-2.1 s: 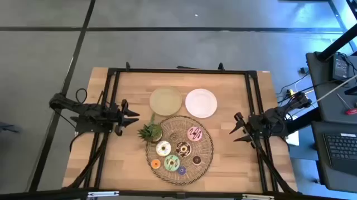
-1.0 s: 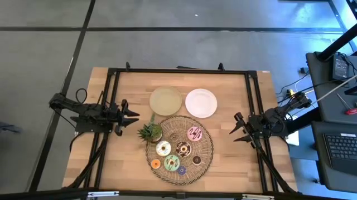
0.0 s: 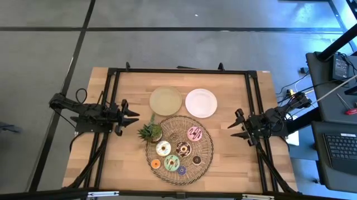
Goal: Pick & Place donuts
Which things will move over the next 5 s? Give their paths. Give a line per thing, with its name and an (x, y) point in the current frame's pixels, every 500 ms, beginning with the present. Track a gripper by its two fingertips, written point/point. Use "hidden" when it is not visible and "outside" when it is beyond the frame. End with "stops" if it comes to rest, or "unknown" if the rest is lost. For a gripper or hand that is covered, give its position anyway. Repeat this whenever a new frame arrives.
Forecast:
pink frosted donut: (195, 134) (195, 134) (195, 134) (195, 134) (195, 134) (195, 134) (195, 134) (196, 126) (198, 113) (200, 100) (201, 95)
robot's left gripper: (140, 115)/(139, 119) (140, 115)/(139, 119) (140, 115)/(139, 119) (140, 115)/(139, 119) (139, 108)/(139, 112) stops
robot's right gripper: (230, 135)/(227, 128) (229, 133)/(227, 126) (226, 122)/(226, 115) (218, 117)/(218, 111) (201, 123)/(202, 116) (195, 129)/(194, 124) (195, 132)/(194, 127) (196, 131)/(196, 130) (197, 116)/(197, 116) (202, 95)/(202, 95) (203, 92)/(203, 92)

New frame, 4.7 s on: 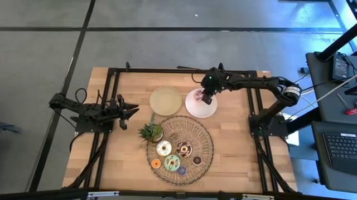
large chocolate drizzled donut: (184, 149) (184, 149) (184, 149) (184, 149) (184, 149) (184, 149) (184, 149) (186, 144) (195, 119) (202, 104) (202, 105)
robot's right gripper: (202, 93)/(202, 93) (203, 93)/(203, 93) (203, 94)/(204, 91) (202, 91)/(205, 86) (191, 128)/(190, 121) (186, 147)/(184, 140) (184, 146)/(184, 140) (186, 144)/(186, 144) (200, 108)/(200, 107) (203, 101)/(204, 101) (205, 102)/(206, 102)

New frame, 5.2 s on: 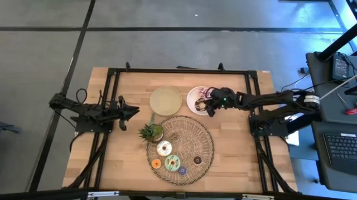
small light brown donut: (175, 137) (175, 137) (175, 137) (175, 137) (175, 137) (175, 137) (175, 137) (175, 137) (175, 138) (175, 135) (171, 116)
robot's left gripper: (139, 108)/(140, 110) (139, 108)/(140, 110) (139, 108)/(140, 110) (138, 106)/(139, 108) (149, 108)/(150, 113) (171, 118)/(170, 123) (178, 129)/(177, 133) (176, 133)/(175, 136) (176, 135)/(175, 137) (176, 135)/(176, 136) (172, 112)/(172, 112)
robot's right gripper: (204, 102)/(205, 102) (203, 103)/(203, 103) (202, 104)/(203, 102) (197, 99)/(199, 95) (194, 94)/(196, 89) (199, 98)/(201, 94) stops

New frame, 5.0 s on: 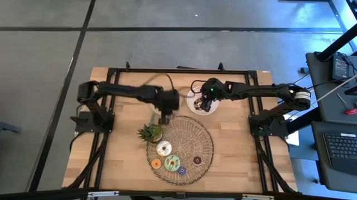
small light brown donut: (171, 116) (167, 97) stops
robot's left gripper: (172, 112)/(172, 112) (167, 95)/(167, 95) (165, 96)/(165, 96) (165, 97)/(165, 97) (164, 96)/(164, 97) (164, 97)/(165, 97) (165, 96)/(165, 97) (165, 94)/(166, 96) (166, 90)/(168, 94) (172, 104)/(172, 108) (173, 117)/(172, 121)
robot's right gripper: (200, 99)/(202, 95) (200, 98)/(202, 94) (199, 98)/(201, 93) (199, 98)/(201, 93) (198, 98)/(201, 93) (198, 98)/(201, 93) (198, 98)/(201, 93) (198, 98)/(201, 93) (199, 98)/(201, 93) (195, 120)/(194, 115) (197, 137)/(196, 131)

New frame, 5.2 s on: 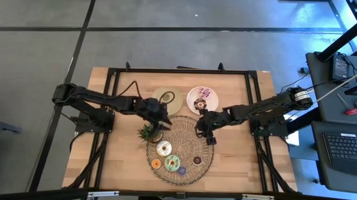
white frosted donut: (164, 148) (164, 148) (164, 148) (166, 149) (166, 147) (170, 140) (173, 121) (176, 102) (177, 94) stops
robot's left gripper: (172, 125)/(171, 130) (173, 141)/(170, 145) (169, 144)/(167, 148) (170, 144)/(169, 148) (169, 145)/(169, 147) (173, 135)/(173, 135) (182, 99)/(182, 99) (175, 92)/(176, 92) (175, 94)/(175, 94) (177, 97)/(177, 97) (175, 96)/(176, 97)
robot's right gripper: (196, 135)/(195, 129) (195, 132)/(194, 126) (196, 132)/(194, 126) (196, 132)/(195, 127) (196, 132)/(195, 127) (194, 127)/(194, 122) (184, 116)/(185, 110) (181, 108)/(183, 102) (180, 102)/(182, 97) (181, 98)/(182, 95) (182, 96)/(182, 96)

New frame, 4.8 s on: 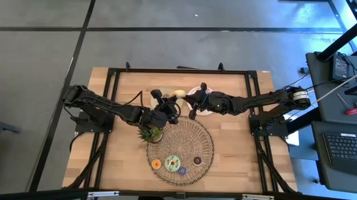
white frosted donut: (178, 94) (179, 93) (192, 93) (198, 95) (198, 96) (196, 97) stops
robot's left gripper: (176, 96)/(177, 97) (174, 95)/(177, 99) (169, 97)/(171, 103) (171, 103)/(173, 109) (171, 103)/(173, 109) (172, 107)/(174, 113) stops
robot's right gripper: (182, 97)/(182, 97) (183, 95)/(183, 95) (196, 96)/(196, 96) (203, 96)/(203, 96) (203, 96)/(203, 96) (202, 98)/(202, 98) (200, 97)/(200, 97) (201, 97)/(201, 97) (201, 96)/(202, 95) (201, 96)/(204, 94) (198, 88)/(201, 86)

